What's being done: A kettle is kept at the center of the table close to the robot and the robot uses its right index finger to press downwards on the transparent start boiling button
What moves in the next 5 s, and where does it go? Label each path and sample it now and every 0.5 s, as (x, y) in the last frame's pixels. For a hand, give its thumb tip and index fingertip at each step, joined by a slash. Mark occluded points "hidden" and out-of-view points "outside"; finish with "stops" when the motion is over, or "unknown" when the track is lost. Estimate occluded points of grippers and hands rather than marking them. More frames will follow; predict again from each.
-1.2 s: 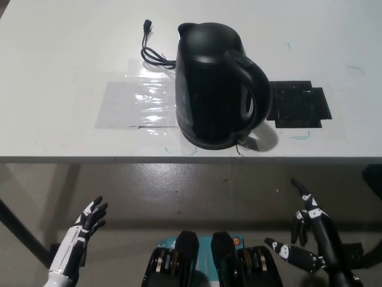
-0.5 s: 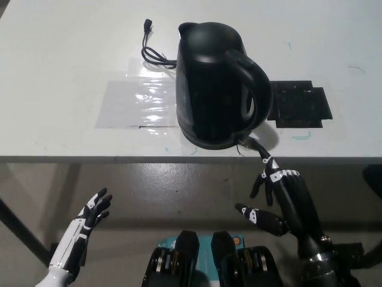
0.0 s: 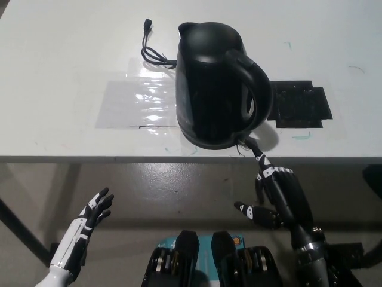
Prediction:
left robot hand: (107, 189)/(113, 196) (108, 188)/(113, 195) (109, 187)/(115, 194) (109, 186)/(115, 193) (109, 186)/(115, 192) (110, 185)/(116, 192) (111, 183)/(117, 190) (111, 181)/(117, 187) (112, 178)/(118, 185) stops
right robot hand: (235, 204)/(245, 140) (236, 199)/(246, 139) (236, 194)/(247, 136) (238, 194)/(246, 136) (238, 197)/(245, 138) (239, 196)/(244, 138) (239, 195)/(245, 136) (239, 192)/(246, 135) (236, 189)/(248, 133) (234, 189)/(253, 132) (252, 221)/(275, 153)

